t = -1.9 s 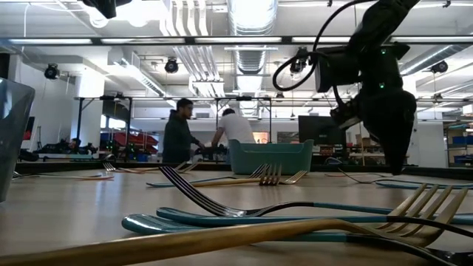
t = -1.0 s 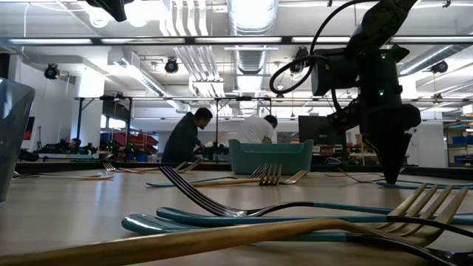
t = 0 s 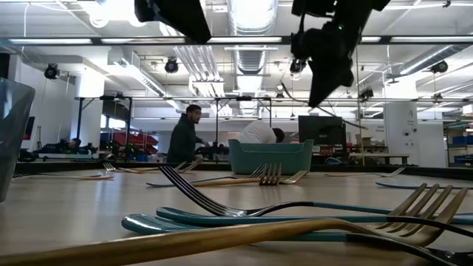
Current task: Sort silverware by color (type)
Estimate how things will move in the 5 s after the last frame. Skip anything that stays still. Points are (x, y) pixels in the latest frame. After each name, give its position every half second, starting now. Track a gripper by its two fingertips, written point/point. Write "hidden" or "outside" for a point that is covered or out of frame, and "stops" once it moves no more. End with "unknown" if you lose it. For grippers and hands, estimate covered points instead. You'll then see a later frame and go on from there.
teal-handled silver fork: (319, 109) (304, 92) (276, 76) (262, 64) (248, 46) (242, 37) (243, 36) (237, 37) (200, 38) (152, 38) hidden
robot's left gripper: (204, 41)/(207, 39) (223, 56)/(226, 53) (247, 61)/(248, 59) (246, 63)/(249, 60) (245, 59)/(250, 55) (247, 53)/(252, 50) (249, 51)/(250, 51) (248, 48)/(248, 48) (203, 64)/(203, 64) (82, 21)/(82, 21) outside
robot's right gripper: (312, 106)/(312, 106) (297, 89)/(297, 90) (270, 71)/(270, 71) (258, 60)/(258, 60) (245, 40)/(245, 40) (240, 29)/(240, 29) (240, 28)/(240, 28) (243, 36)/(245, 39) (282, 47)/(286, 54) (335, 76)/(336, 79) (336, 83)/(336, 85)

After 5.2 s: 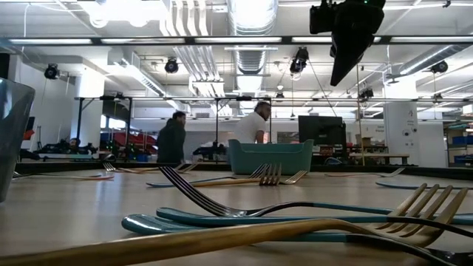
orange-handled silver fork: (366, 174) (366, 174) (366, 174) (366, 174) (366, 174) (366, 174) (366, 174) (368, 171) (370, 166) (372, 162) (383, 96)
robot's left gripper: outside outside outside outside outside (160, 5)/(162, 2) (151, 9)/(152, 8) (142, 6)/(143, 6) stops
robot's right gripper: (335, 83)/(335, 85) (328, 81)/(328, 83) (328, 81)/(328, 83) (330, 83)/(330, 85) (345, 120)/(346, 120) (359, 158)/(359, 157) (365, 169)/(366, 168) (368, 171)/(366, 170) (372, 176)/(371, 176) (376, 158)/(376, 158) (382, 96)/(382, 96)

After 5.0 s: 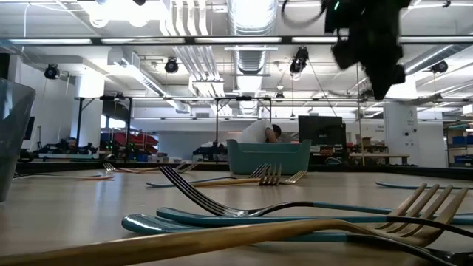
orange-handled silver fork: (383, 96) (418, 47) hidden hidden hidden hidden hidden hidden hidden hidden hidden
teal-handled silver fork: (438, 187) (438, 187) (438, 187) (438, 187) (438, 187) (438, 187) (438, 187) (438, 187) (438, 187) (438, 187) (404, 166)
robot's left gripper: (141, 6)/(143, 5) (141, 6)/(144, 4) outside outside (125, 25)/(121, 19) (117, 34)/(107, 24) (106, 57)/(96, 51) (119, 57)/(112, 54) (118, 58)/(110, 55) (117, 59)/(110, 56) (123, 59)/(117, 57)
robot's right gripper: (382, 96)/(382, 96) outside outside outside outside (409, 76)/(405, 84) (422, 131)/(423, 134) (465, 158)/(464, 160) (464, 176)/(464, 178) outside (460, 188)/(460, 188)

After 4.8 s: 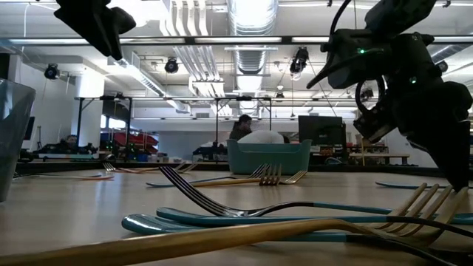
teal-handled silver fork: (438, 187) (353, 134) (269, 81) (217, 48) (213, 45) (211, 43) (212, 43) (207, 41) (125, 34) (9, 26) hidden
robot's left gripper: (117, 59)/(110, 56) (137, 60)/(131, 60) (188, 45)/(184, 47) (197, 58)/(196, 58) (197, 34)/(199, 31) (206, 27)/(209, 23) (211, 22)/(211, 21) (211, 22)/(211, 22) (183, 32)/(183, 32) outside outside
robot's right gripper: outside (380, 137)/(380, 138) (244, 60)/(244, 60) (206, 57)/(206, 57) (209, 43)/(209, 43) (213, 45)/(213, 45) (213, 45)/(213, 45) (208, 46)/(210, 46) (241, 46)/(251, 52) (261, 76)/(268, 78) (261, 102)/(268, 102)

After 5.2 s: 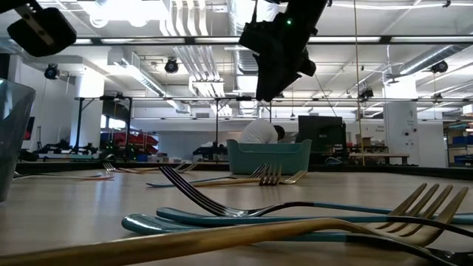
gold fork: (250, 180) (250, 180) (250, 180) (250, 180) (250, 180) (250, 180) (251, 180) (252, 180) (255, 180) (256, 179) (257, 161)
robot's right gripper: (261, 100)/(268, 101) (263, 101)/(269, 103) (305, 111)/(309, 111) (289, 110)/(287, 112) (276, 168)/(266, 164) (259, 161)/(252, 158) (256, 171)/(250, 168) (257, 173)/(254, 171) (267, 187)/(263, 184) (263, 189)/(263, 189) (254, 135)/(254, 135)

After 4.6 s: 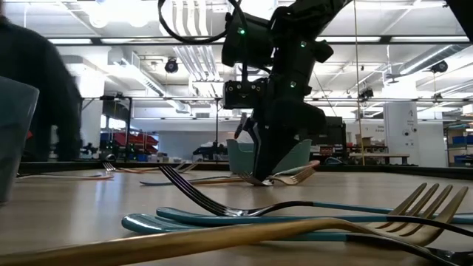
gold fork: (256, 179) (258, 156) (259, 133) hidden hidden hidden hidden hidden hidden hidden hidden
orange-handled silver fork: (276, 175) (278, 177) (280, 178) (281, 179) (281, 179) (281, 179) (281, 179) (281, 179) (284, 179) (305, 164) (380, 87)
robot's right gripper: (262, 186)/(262, 186) (248, 117)/(248, 117) (253, 109)/(253, 109) (270, 147)/(270, 147) (273, 128)/(276, 130) (305, 112)/(298, 117) (287, 128)/(277, 129) (291, 144)/(274, 144) (294, 191)/(282, 188) (293, 178)/(293, 178) (345, 72)/(345, 72)

